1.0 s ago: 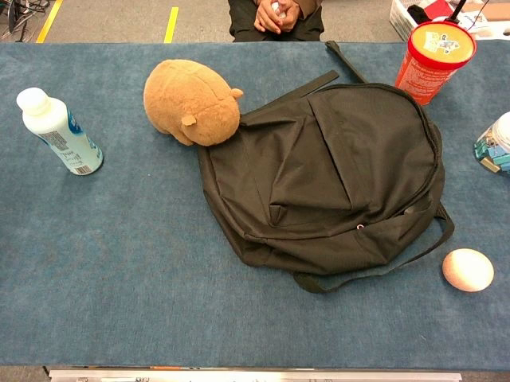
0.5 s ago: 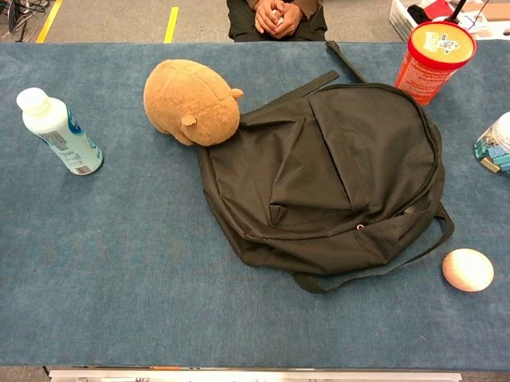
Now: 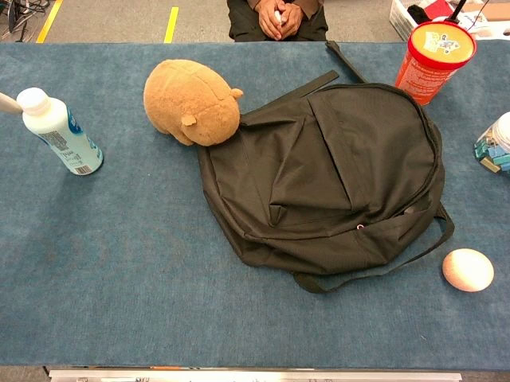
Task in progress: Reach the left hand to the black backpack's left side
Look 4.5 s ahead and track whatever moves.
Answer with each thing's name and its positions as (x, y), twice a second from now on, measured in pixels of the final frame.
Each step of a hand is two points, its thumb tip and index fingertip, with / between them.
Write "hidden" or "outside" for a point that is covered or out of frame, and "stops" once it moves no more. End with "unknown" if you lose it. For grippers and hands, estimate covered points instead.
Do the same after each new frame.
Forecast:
white five-fingered robot hand: (0, 163)/(22, 110) (94, 211)/(131, 160) (154, 239)/(201, 178) (192, 256)/(242, 197) (190, 275)/(242, 221) (200, 255)/(248, 195) (195, 274)/(245, 218) (192, 264)/(240, 204) (141, 240)/(181, 174) (73, 212)/(104, 138)
human hand on the left: (278, 20)/(281, 33) (283, 12)/(283, 32) (282, 13)/(282, 31) (283, 14)/(282, 31) (283, 14)/(282, 31) (283, 14)/(282, 31) (283, 14)/(282, 31) (281, 11)/(282, 30) (279, 7)/(282, 29) (280, 6)/(282, 29)

